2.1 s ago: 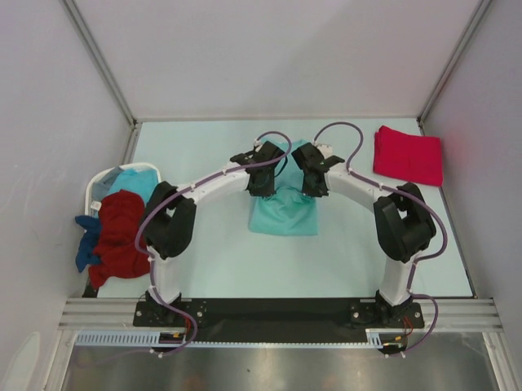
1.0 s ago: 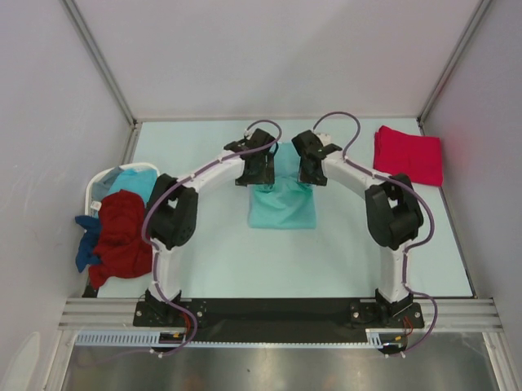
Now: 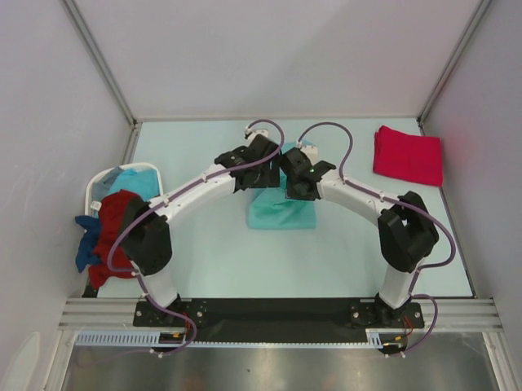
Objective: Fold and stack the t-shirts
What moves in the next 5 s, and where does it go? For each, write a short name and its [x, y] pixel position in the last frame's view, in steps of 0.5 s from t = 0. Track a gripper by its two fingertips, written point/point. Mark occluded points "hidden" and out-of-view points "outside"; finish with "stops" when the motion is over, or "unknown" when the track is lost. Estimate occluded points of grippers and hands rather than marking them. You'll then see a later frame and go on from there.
robot's left gripper: [251, 182]/[273, 181] [241, 171]/[265, 169] [242, 177]/[266, 175] [254, 196]/[277, 196] [252, 200]/[275, 201] [244, 196]/[268, 197] [240, 207]/[263, 208] [243, 213]/[266, 214] [242, 208]/[265, 208] [234, 231]/[258, 231] [238, 239]/[262, 241]
robot's right gripper: [294, 195]/[304, 195] [306, 183]/[318, 184] [302, 184]/[313, 185] [296, 191]/[305, 192] [291, 173]/[299, 175] [294, 167]/[303, 169] [298, 188]/[308, 189] [299, 203]/[308, 203] [303, 199]/[312, 199] [313, 220]/[324, 221] [317, 236]/[327, 237]

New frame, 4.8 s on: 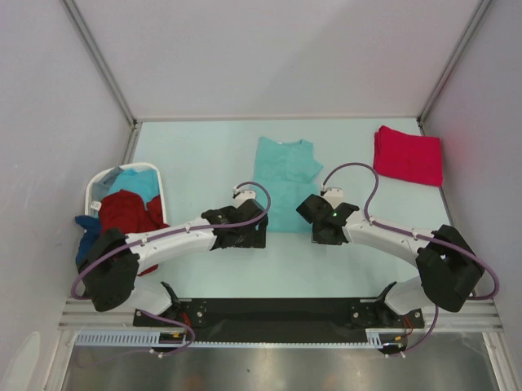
teal t-shirt: [285, 187] [285, 187] [285, 187] [285, 187] [285, 187] [285, 187] [285, 187] [285, 178] [283, 171] [282, 163] [283, 160]
robot's left gripper: [237, 240]/[261, 241] [242, 232]/[266, 233] [239, 230]/[263, 230] [240, 230]/[262, 230] [245, 226]/[264, 226] [252, 227]/[258, 227] [255, 225]/[255, 225] [258, 194]/[258, 194] [252, 171]/[252, 171] [259, 132]/[259, 132] [258, 135]/[258, 135]
robot's right gripper: [321, 238]/[331, 239] [311, 231]/[321, 231] [311, 229]/[318, 230] [313, 229]/[317, 229] [313, 229]/[316, 229] [315, 229]/[315, 229] [315, 229]/[315, 229] [311, 204]/[311, 204] [312, 176]/[312, 176] [307, 150]/[307, 150] [312, 151]/[312, 151]

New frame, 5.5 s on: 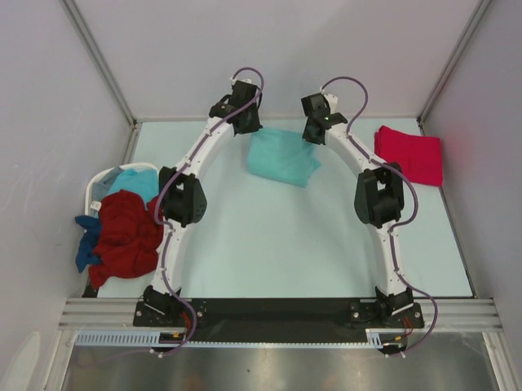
robot's left gripper: [255, 129]/[255, 129] [255, 132]/[255, 132] [247, 135]/[255, 133] [247, 134]/[258, 133] [246, 179]/[257, 179] [250, 159]/[261, 159] [249, 164]/[259, 163] [249, 159]/[258, 158] [252, 163]/[257, 162] [250, 170]/[257, 169] [253, 166]/[261, 165]
robot's right gripper: [313, 139]/[313, 139] [316, 140]/[316, 140] [317, 145]/[324, 148] [313, 141]/[326, 144] [309, 181]/[322, 183] [312, 181]/[324, 182] [308, 177]/[320, 179] [305, 175]/[317, 177] [306, 175]/[312, 176] stops

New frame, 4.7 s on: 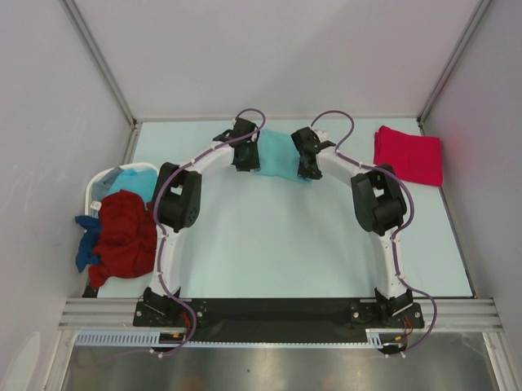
teal t-shirt: [287, 156] [287, 156] [287, 156] [286, 159] [288, 165] [290, 169] [293, 168] [294, 168] [294, 168] [293, 179] [290, 193]
robot's left gripper: [250, 170]/[257, 169] [256, 165]/[264, 164] [260, 169]/[262, 168] [259, 176]/[259, 176] [255, 189]/[255, 189] [256, 184]/[259, 183] [267, 177]/[271, 176] [263, 180]/[270, 179] [268, 185]/[271, 185] [269, 187]/[269, 187] [264, 209]/[264, 209]
robot's right gripper: [306, 176]/[312, 177] [306, 176]/[313, 177] [307, 176]/[312, 177] [309, 177]/[309, 177] [314, 189]/[314, 189] [316, 191]/[316, 191] [319, 190]/[319, 190] [320, 190]/[320, 190] [320, 190]/[320, 190] [320, 190]/[320, 190] [317, 203]/[317, 203]

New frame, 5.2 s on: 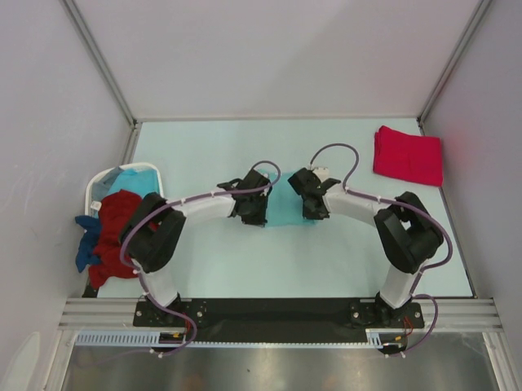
teal t-shirt: [290, 198] [287, 212] [285, 223] stops
robot's left gripper: [264, 225]/[264, 225] [254, 248]/[254, 248] [256, 208]/[272, 210] [250, 193]/[260, 193] [259, 187]/[269, 187] [257, 193]/[266, 193] [249, 196]/[260, 196] [249, 199]/[259, 199] [253, 200]/[260, 200] [257, 201]/[257, 201] [257, 200]/[257, 200]
robot's right gripper: [315, 216]/[315, 216] [314, 244]/[314, 244] [295, 214]/[314, 215] [319, 192]/[332, 193] [311, 196]/[322, 197] [310, 197]/[319, 198] [309, 200]/[318, 201] [310, 203]/[319, 204] [310, 203]/[319, 204] [314, 203]/[314, 203] [314, 203]/[314, 203]

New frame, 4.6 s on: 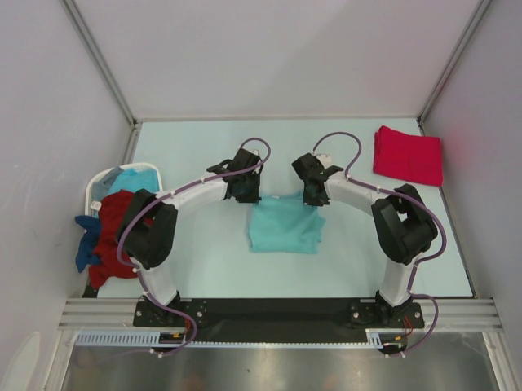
teal t-shirt: [285, 223] [285, 222] [285, 215] [284, 211] stops
robot's left gripper: [257, 201]/[257, 201] [259, 197]/[259, 197] [262, 184]/[262, 184] [256, 184]/[256, 184] [257, 174]/[257, 174] [248, 183]/[262, 181] [244, 163]/[259, 161] [257, 186]/[267, 186] [259, 203]/[267, 203] [253, 189]/[262, 188] [258, 202]/[267, 202]
robot's right gripper: [314, 203]/[314, 203] [313, 200]/[313, 200] [310, 186]/[310, 186] [314, 186]/[314, 186] [314, 180]/[314, 180] [310, 186]/[320, 187] [302, 174]/[315, 175] [292, 190]/[301, 190] [293, 200]/[302, 200] [293, 195]/[302, 195] [283, 204]/[292, 204]

